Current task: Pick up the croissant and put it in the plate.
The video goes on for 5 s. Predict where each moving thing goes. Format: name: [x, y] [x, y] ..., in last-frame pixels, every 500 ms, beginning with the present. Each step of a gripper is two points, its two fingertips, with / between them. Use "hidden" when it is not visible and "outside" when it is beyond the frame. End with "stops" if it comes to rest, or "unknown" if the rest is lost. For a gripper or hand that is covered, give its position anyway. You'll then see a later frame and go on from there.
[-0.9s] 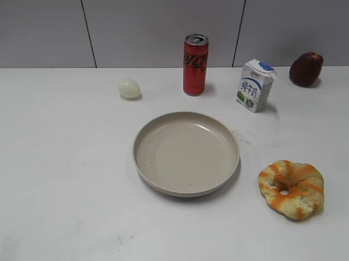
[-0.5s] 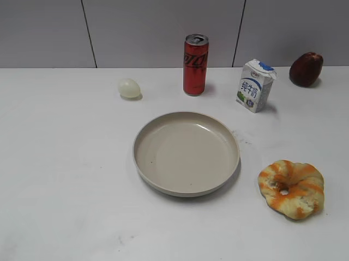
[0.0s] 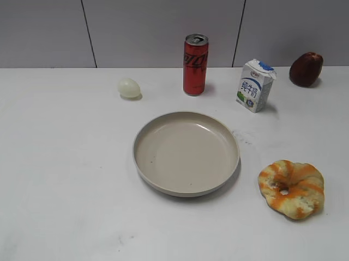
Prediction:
orange-striped ring croissant: [291, 189] [291, 189] [290, 188] [275, 170] [259, 152] [238, 147] [212, 153] [186, 159] stops
robot's right gripper: outside [346, 171]/outside [303, 182]/[336, 176] [294, 196]/[321, 189] [297, 187]/[309, 183] [197, 118]/[209, 112] [184, 152]/[208, 141] [195, 108]/[220, 95] [319, 57]/outside outside outside

